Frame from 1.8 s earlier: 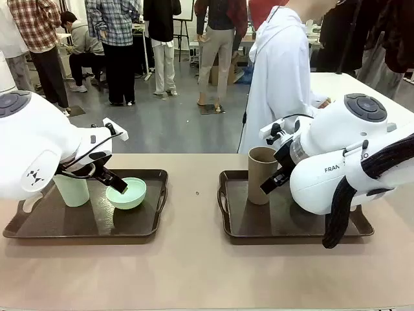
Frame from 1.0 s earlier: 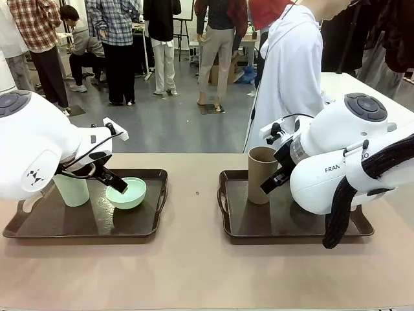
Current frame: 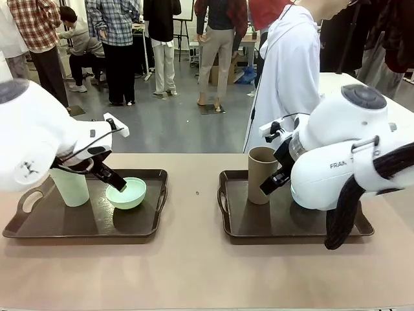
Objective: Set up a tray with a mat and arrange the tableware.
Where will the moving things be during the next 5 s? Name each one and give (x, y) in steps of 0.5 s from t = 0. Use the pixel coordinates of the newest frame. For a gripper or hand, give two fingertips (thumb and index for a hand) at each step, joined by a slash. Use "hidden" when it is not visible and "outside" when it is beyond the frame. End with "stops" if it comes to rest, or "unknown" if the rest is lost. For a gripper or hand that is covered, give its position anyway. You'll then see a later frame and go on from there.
beige cloth mat: hidden hidden hidden (342, 102) (317, 103) (289, 109) (268, 119) (271, 131) (284, 138) (285, 139) (282, 137)
hand on the left: outside outside outside (345, 97)/(347, 104) (314, 100)/(313, 104) (278, 104)/(275, 109) (249, 110)/(245, 116) (248, 120)/(245, 127) (261, 125)/(259, 134) (262, 126)/(260, 133) (258, 125)/(256, 132)
hand on the right: outside outside outside (340, 89)/(345, 93) (317, 89)/(322, 93) (297, 97)/(302, 99) (284, 107)/(289, 108) (290, 120)/(295, 123) (301, 127)/(307, 129) stops
robot's left gripper: (124, 190)/(103, 175) (105, 197)/(83, 180) (92, 202)/(70, 185) (82, 183)/(62, 178) (43, 147)/(35, 159) (4, 147)/outside (7, 148)/(0, 166) (4, 148)/(6, 174) (6, 154)/(7, 182) stops
robot's right gripper: (287, 179)/(264, 193) (290, 184)/(259, 197) (298, 192)/(264, 205) (332, 174)/(297, 174) (410, 145)/(382, 122) outside outside outside outside outside outside

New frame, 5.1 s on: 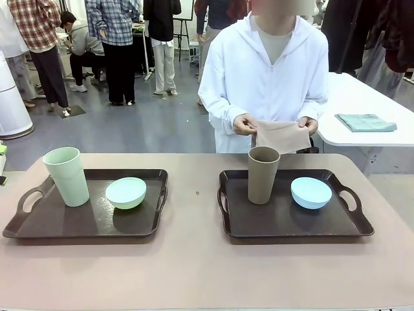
beige cloth mat: (281, 137) (270, 133) (256, 125) (257, 127) (257, 130) (258, 132) (257, 130) (259, 127) (257, 128) (257, 131) (259, 127)
hand on the left: (257, 124)/(256, 132) (246, 121)/(244, 128) (246, 98)/(245, 102) (254, 99)/(251, 104) (261, 100)/(258, 105) (269, 100)/(265, 107) (268, 97)/(265, 105) (264, 102)/(263, 114) (261, 103)/(259, 115) (250, 104)/(252, 113) (235, 99)/(237, 107)
hand on the right: (301, 125)/(307, 128) (292, 121)/(297, 124) (285, 122)/(283, 132) (279, 118)/(279, 129) (272, 113)/(275, 127) (266, 109)/(271, 125) (265, 111)/(267, 121) (268, 107)/(272, 116) (264, 106)/(269, 115) (268, 108)/(272, 116) (286, 108)/(291, 115)
robot's left gripper: (5, 155)/(5, 182) (5, 155)/(5, 183) (5, 155)/(5, 183) (43, 143)/(34, 156) (111, 157)/(96, 150) (149, 174)/(137, 156) (143, 169)/(131, 151) (181, 167)/(180, 145) (213, 168)/(213, 148) (219, 168)/(219, 149) (225, 171)/(227, 152)
robot's right gripper: outside outside outside outside (396, 187)/(360, 166) (369, 200)/(331, 185) (369, 199)/(331, 185) (359, 187)/(323, 176) (353, 193)/(317, 188) stops

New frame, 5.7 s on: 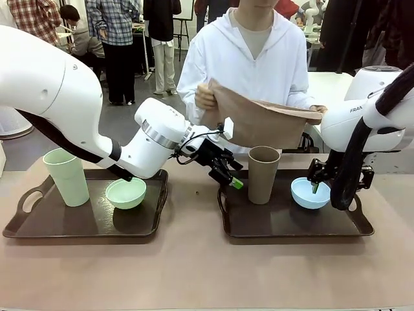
brown cup: (263, 175) (263, 175) (263, 175) (263, 175) (263, 175) (265, 175) (268, 175) (270, 174) (269, 173) (266, 163) (262, 132)
light blue bowl: (311, 192) (311, 192) (311, 192) (311, 192) (311, 192) (309, 192) (306, 192) (303, 192) (303, 196) (310, 190) (343, 166)
beige cloth mat: (261, 121) (255, 115) (250, 114) (250, 114) (256, 117) (259, 121) (259, 124) (260, 128) (264, 134) (261, 113) (262, 98)
hand on the left: (213, 91)/(215, 98) (234, 63)/(233, 71) (254, 64)/(252, 72) (262, 75)/(258, 83) (263, 79)/(259, 88) (262, 83)/(259, 92) (260, 89)/(256, 95) (257, 95)/(254, 98) (232, 99)/(229, 104) (205, 82)/(206, 88) (204, 45)/(202, 54)
hand on the right: (312, 109)/(318, 115) (298, 126)/(302, 133) (275, 102)/(277, 109) (266, 85)/(263, 92) (270, 89)/(264, 95) (272, 91)/(267, 97) (271, 93)/(269, 99) (271, 95)/(270, 101) (294, 104)/(296, 109) (319, 84)/(316, 90) (325, 46)/(322, 53)
robot's left gripper: (242, 188)/(243, 171) (247, 193)/(249, 175) (248, 194)/(249, 175) (253, 190)/(256, 171) (261, 195)/(264, 176) (269, 197)/(272, 178) (277, 194)/(278, 189) (274, 195)/(276, 183) (272, 196)/(275, 179) (270, 184)/(270, 169) (269, 158)/(266, 142)
robot's right gripper: (348, 199)/(315, 193) (344, 200)/(311, 194) (344, 200)/(311, 194) (344, 201)/(312, 195) (341, 204)/(309, 197) (337, 203)/(305, 196) (324, 204)/(315, 202) (323, 202)/(317, 201) (320, 201)/(319, 201) (332, 192)/(331, 192) (367, 167)/(366, 167)

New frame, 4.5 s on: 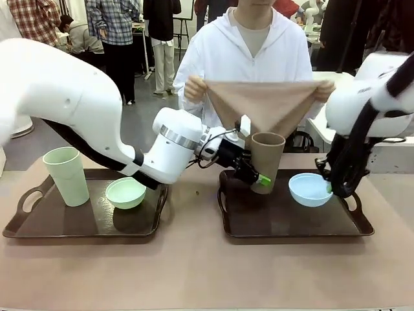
brown cup: (266, 163) (262, 132) (263, 129) (263, 131) (263, 131) (263, 131) (263, 131) (263, 131) (263, 131) (263, 131) (259, 140)
light blue bowl: (310, 190) (343, 166) (345, 155) (345, 155) (345, 156) (345, 156) (344, 156) (345, 155) (345, 155) (345, 155) (334, 164)
beige cloth mat: (261, 113) (262, 98) (273, 124) (288, 169) (290, 174) (292, 191) (292, 211) (292, 210) stops
hand on the left: (205, 82)/(206, 88) (204, 45)/(202, 54) (204, 86)/(204, 93) (226, 165)/(226, 172) (227, 175)/(225, 182) (225, 182)/(219, 195) (222, 183)/(212, 201) (221, 167)/(215, 174) outside outside outside
hand on the right: (319, 84)/(316, 90) (325, 46)/(322, 53) (336, 93)/(336, 100) (360, 170)/(362, 176) (369, 185)/(369, 190) (366, 191)/(373, 201) (348, 185)/(364, 199) (312, 159)/(320, 167) outside outside outside
robot's left gripper: (270, 184)/(270, 169) (269, 158)/(266, 142) (269, 158)/(266, 137) (268, 159)/(266, 139) (269, 159)/(266, 139) (269, 159)/(266, 139) (268, 159)/(266, 138) (268, 159)/(266, 138) (268, 159)/(266, 138) (268, 159)/(266, 138) (265, 164)/(263, 144)
robot's right gripper: (332, 192)/(331, 192) (367, 167)/(366, 167) (369, 156)/(367, 156) (369, 156)/(367, 156) (369, 156)/(367, 156) (369, 156)/(367, 156) (369, 156)/(367, 156) (369, 156)/(367, 156) (369, 156)/(367, 156) (369, 156)/(367, 156) (358, 166)/(357, 166)

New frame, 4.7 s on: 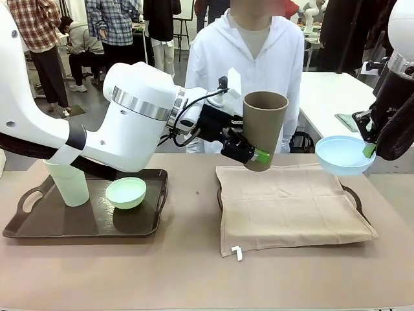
brown cup: (263, 131) (256, 146) (256, 159) (257, 167) (259, 170) (261, 172) (263, 174) (264, 175) (262, 174) stops
light blue bowl: (345, 155) (326, 170) (315, 179) (310, 184) (308, 185) (306, 189) (305, 192) stops
robot's left gripper: (268, 159)/(266, 138) (262, 172)/(262, 153) (261, 184)/(262, 166) (263, 189)/(263, 172) (264, 197)/(266, 179) (267, 199)/(270, 180) (268, 199)/(270, 180) (267, 199)/(269, 179) (261, 196)/(261, 176) (246, 197)/(246, 179) (216, 184)/(213, 168)
robot's right gripper: (369, 156)/(367, 156) (348, 173)/(346, 173) (333, 182)/(332, 182) (330, 186)/(329, 186) (326, 188)/(325, 188) (324, 192)/(322, 191) (322, 196)/(320, 196) (336, 197)/(308, 193) (333, 195)/(311, 192) (341, 191)/(312, 187) (354, 181)/(323, 178)

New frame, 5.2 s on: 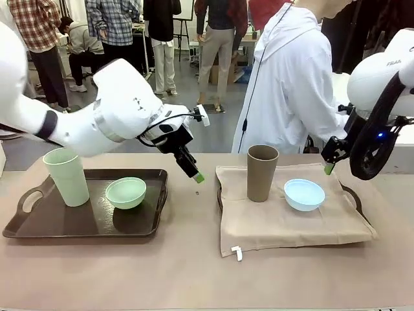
teal cloth mat: hidden (343, 124) (327, 118) (311, 117) (295, 118) (263, 124) (227, 128) (201, 125) (162, 121) (135, 117) (132, 129)
hand on the left: outside (343, 121)/(342, 126) (328, 113)/(325, 117) (311, 112)/(307, 116) (288, 115)/(286, 120) (249, 117)/(248, 123) (205, 111)/(203, 119) (188, 106)/(182, 110) (153, 101)/(146, 105) (122, 104)/(115, 107) (115, 113)/(109, 115)
hand on the right: outside (320, 106)/(324, 109) (311, 100)/(315, 105) (300, 101)/(305, 106) (295, 106)/(299, 108) (268, 112)/(273, 114) (241, 117)/(248, 122) (217, 119)/(220, 128) (177, 115)/(179, 125) (151, 104)/(153, 115) (151, 117)/(155, 126)
robot's left gripper: (203, 181)/(197, 165) (192, 173)/(177, 156) (195, 171)/(178, 155) (195, 171)/(179, 156) (195, 171)/(179, 156) (189, 165)/(170, 152) (140, 148)/(116, 144) (107, 145)/(82, 144) (89, 140)/(65, 143) (21, 137)/(4, 154) outside
robot's right gripper: (359, 177)/(327, 174) (360, 175)/(327, 173) (359, 174)/(327, 171) (359, 174)/(327, 172) (359, 174)/(327, 172) (367, 172)/(334, 169) (411, 176)/(374, 166) outside/(395, 165) outside/(405, 166) outside outside

